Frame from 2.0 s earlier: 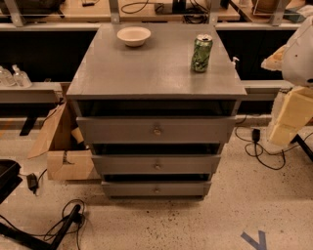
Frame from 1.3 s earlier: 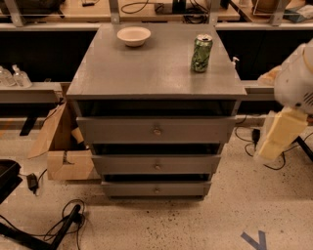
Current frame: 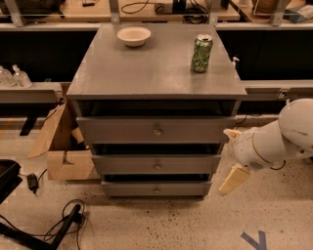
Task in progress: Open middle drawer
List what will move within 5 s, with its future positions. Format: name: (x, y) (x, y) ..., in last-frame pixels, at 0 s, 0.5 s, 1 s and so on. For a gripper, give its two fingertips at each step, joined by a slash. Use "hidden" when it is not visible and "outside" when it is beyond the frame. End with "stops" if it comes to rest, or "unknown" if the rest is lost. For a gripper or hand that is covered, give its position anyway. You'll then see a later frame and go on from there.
robot gripper: (224, 131)/(221, 193) (218, 143)/(213, 201) (209, 150)/(207, 203) (201, 153)/(204, 202) (200, 153)/(203, 199) (197, 151)/(200, 194) (192, 148)/(194, 190) (189, 149)/(190, 185) (188, 153)/(189, 178) (189, 158)/(190, 170) (189, 160)/(190, 168)

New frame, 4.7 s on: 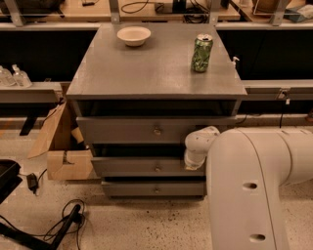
robot gripper: (189, 160)/(190, 168) (189, 161)/(190, 168) (189, 162)/(190, 170) (189, 164)/(190, 172) (190, 166)/(191, 173) stops

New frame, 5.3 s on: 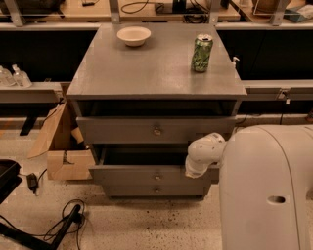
robot gripper: (189, 168)/(189, 175) (189, 168)/(189, 175) (189, 163)/(190, 186) (189, 157)/(190, 196) (188, 155)/(190, 197) (187, 161)/(188, 190) (189, 172)/(190, 184) (189, 173)/(190, 184) (189, 173)/(190, 184) (189, 173)/(190, 184) (189, 170)/(190, 187)

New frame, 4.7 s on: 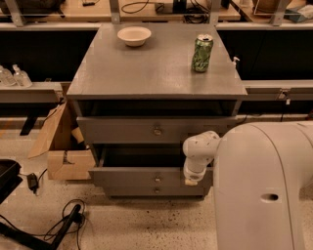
robot gripper: (189, 173)/(190, 184) (189, 168)/(190, 189) (188, 164)/(189, 195) (187, 160)/(188, 199) (186, 155)/(188, 201) (186, 157)/(187, 200) (186, 166)/(187, 195) (187, 175)/(187, 188) (188, 177)/(188, 187) (188, 179)/(189, 189) (188, 180)/(189, 190)

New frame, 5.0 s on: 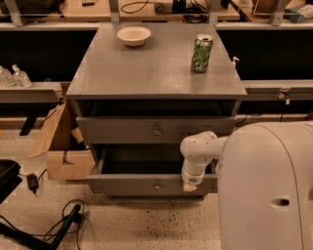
robot gripper: (188, 180)/(189, 190) (188, 181)/(189, 189) (188, 181)/(189, 189) (188, 181)/(189, 189) (188, 181)/(189, 189) (188, 180)/(189, 190) (188, 179)/(188, 192) (187, 174)/(188, 199) (187, 162)/(188, 209) (185, 156)/(187, 203) (185, 161)/(186, 201)

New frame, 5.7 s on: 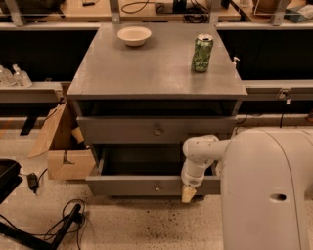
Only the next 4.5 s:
gray drawer with round knob: (156, 170) (156, 171) (156, 173) (156, 175) (156, 176) stops
robot gripper: (186, 174)/(185, 202) (186, 180)/(186, 198) (186, 186)/(187, 194) (187, 189)/(187, 197) (187, 192)/(187, 200) (187, 193)/(188, 201) (188, 194)/(188, 203) (188, 195)/(188, 203) (188, 195)/(188, 204) (187, 179)/(189, 217)

